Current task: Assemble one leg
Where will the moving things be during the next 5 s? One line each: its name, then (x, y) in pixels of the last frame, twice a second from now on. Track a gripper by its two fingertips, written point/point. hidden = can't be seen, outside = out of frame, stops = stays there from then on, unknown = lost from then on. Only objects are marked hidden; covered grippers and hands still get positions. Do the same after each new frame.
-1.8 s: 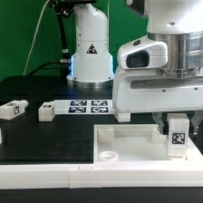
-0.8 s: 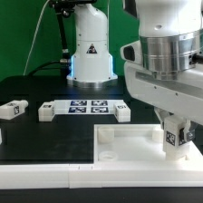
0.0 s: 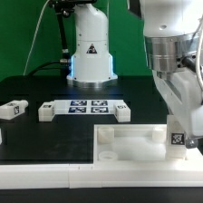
robot gripper: (172, 124)/(192, 147) (165, 125)/(200, 144) (161, 131)/(201, 137) (156, 135)/(201, 133) (164, 135)/(192, 133) (164, 134)/(188, 136) (164, 131)/(183, 140) (165, 128)/(185, 142) (163, 128)/(196, 144) (160, 131)/(201, 140) (159, 135)/(197, 133)

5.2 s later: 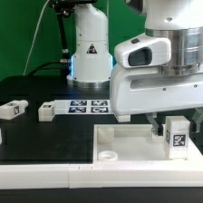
robot gripper: (160, 136)/(193, 132) (161, 134)/(189, 135) (161, 133)/(184, 139) (165, 129)/(181, 140) (159, 127)/(193, 143) (154, 131)/(198, 138) (154, 135)/(199, 132) (157, 135)/(194, 132) (159, 132)/(185, 136) (158, 130)/(187, 138) (157, 128)/(193, 139)

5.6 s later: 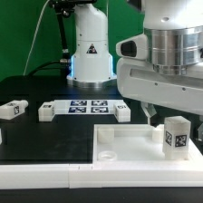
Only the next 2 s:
white table leg with tags: (177, 139) (177, 139) (176, 139) (173, 139) (173, 139)
robot gripper: (155, 126)/(199, 141) (151, 132)/(199, 131) (154, 137)/(195, 129) (160, 137)/(187, 132) (160, 134)/(186, 135)

